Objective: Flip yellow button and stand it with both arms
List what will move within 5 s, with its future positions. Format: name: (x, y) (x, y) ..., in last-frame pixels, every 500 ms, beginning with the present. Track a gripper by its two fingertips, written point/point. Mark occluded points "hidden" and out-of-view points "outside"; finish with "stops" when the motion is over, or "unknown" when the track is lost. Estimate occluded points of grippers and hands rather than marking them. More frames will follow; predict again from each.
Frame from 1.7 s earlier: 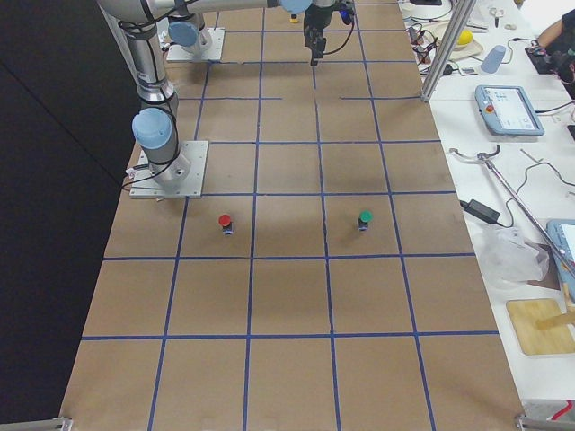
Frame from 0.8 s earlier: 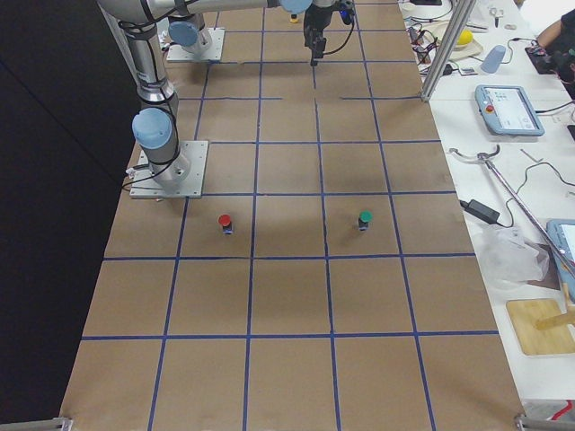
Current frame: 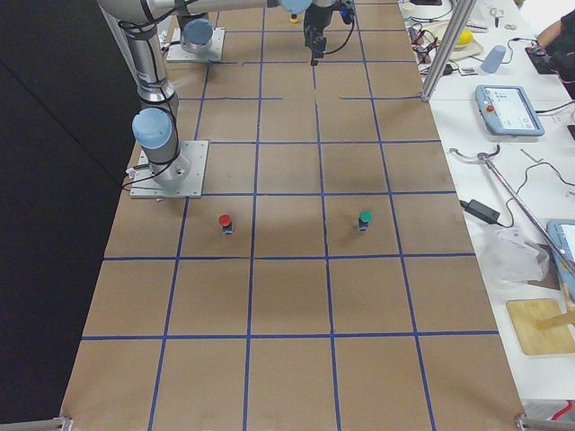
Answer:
robot's left gripper: outside outside outside/(298, 6) (297, 4)/(295, 12) (297, 7)/(296, 15) (298, 8)/(297, 12) (306, 3)/(304, 7) (305, 11)/(302, 14) (301, 23)/(298, 20) (300, 23)/(298, 14) (300, 19)/(298, 7)
robot's right gripper: (308, 47)/(313, 65) (312, 46)/(317, 64) (314, 47)/(319, 65) (314, 47)/(319, 65) (315, 47)/(320, 66) (316, 48)/(321, 67) (316, 49)/(321, 67) (316, 49)/(320, 67) (316, 47)/(321, 65) (316, 45)/(320, 63) (318, 57)/(315, 80)

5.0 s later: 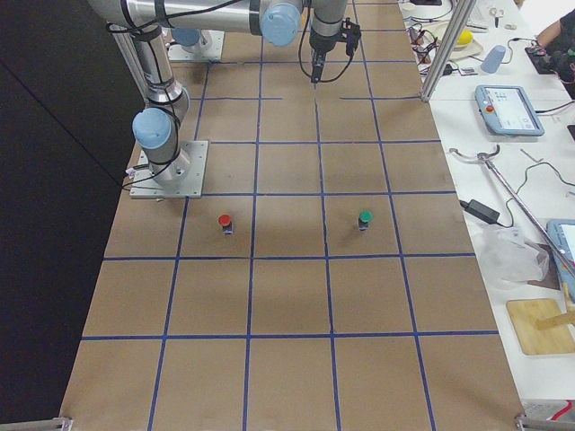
robot's left gripper: (299, 18)/(298, 6) (301, 15)/(300, 1) (303, 12)/outside (304, 11)/outside (303, 11)/outside (302, 10)/outside (302, 9)/outside (302, 8)/outside (302, 9)/outside (302, 16)/outside (301, 14)/outside
robot's right gripper: (318, 58)/(314, 81) (321, 55)/(309, 80) (325, 26)/(303, 46) outside/(302, 15) (327, 2)/(303, 17) (325, 5)/(302, 20) (318, 2)/(297, 16) (311, 6)/(297, 15) (309, 6)/(299, 12) (309, 5)/(299, 12) (310, 16)/(300, 22)

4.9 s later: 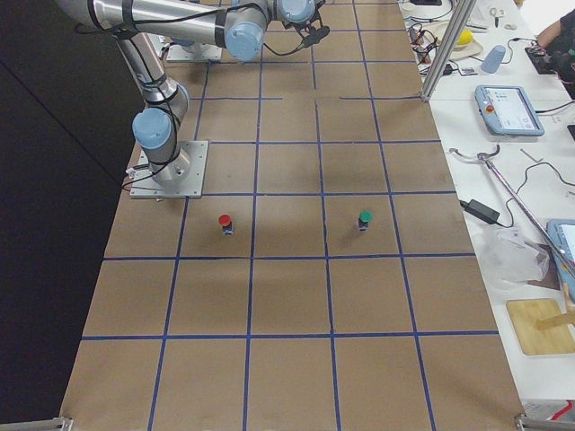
yellow push button: hidden hidden hidden hidden hidden (293, 171) (296, 198) (298, 217) stops
robot's left gripper: (301, 14)/outside (301, 17)/outside (302, 15)/(304, 4) (304, 9)/(305, 6) outside/(304, 4) outside outside outside outside outside outside
robot's right gripper: (310, 11)/(300, 17) (308, 38)/(298, 44) (302, 66)/(292, 70) (298, 99)/(287, 101) (298, 143)/(287, 142) (300, 176)/(288, 175) (303, 209)/(291, 209) (307, 224)/(295, 225) (310, 221)/(298, 222) (306, 218)/(295, 219) (306, 220)/(294, 217)

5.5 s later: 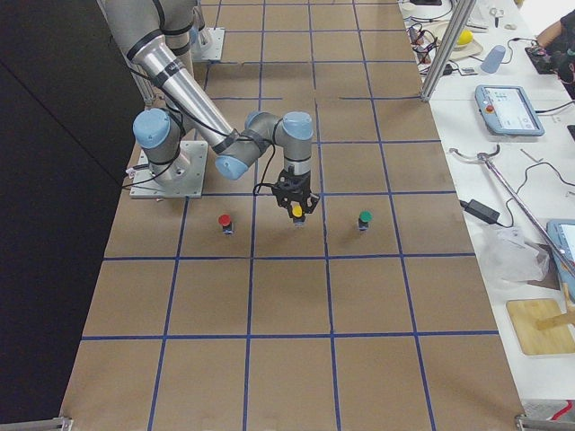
yellow push button: (297, 215) (294, 216) (291, 217) (282, 225) (276, 231) stops
robot's right gripper: (303, 221)/(292, 219) (302, 222)/(291, 219) (296, 223)/(286, 220) (289, 233)/(272, 227) (298, 234)/(271, 226) (314, 221)/(286, 215) (332, 180)/(303, 180) (338, 125)/(316, 141) (338, 77)/(332, 99) (336, 48)/(336, 68) (331, 44)/(335, 64)

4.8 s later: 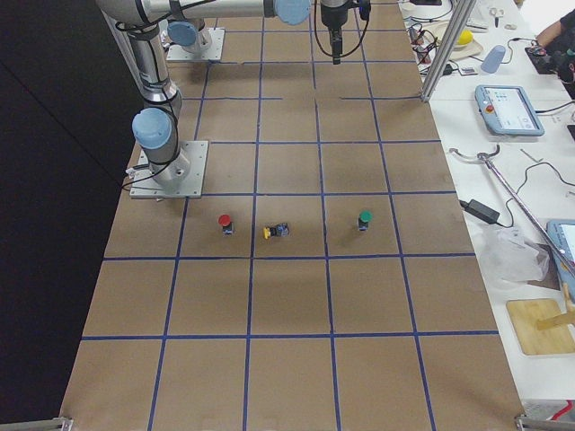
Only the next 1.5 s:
robot's right gripper: (334, 43)/(337, 63) (325, 47)/(329, 66) (321, 50)/(325, 68) (321, 51)/(325, 70)

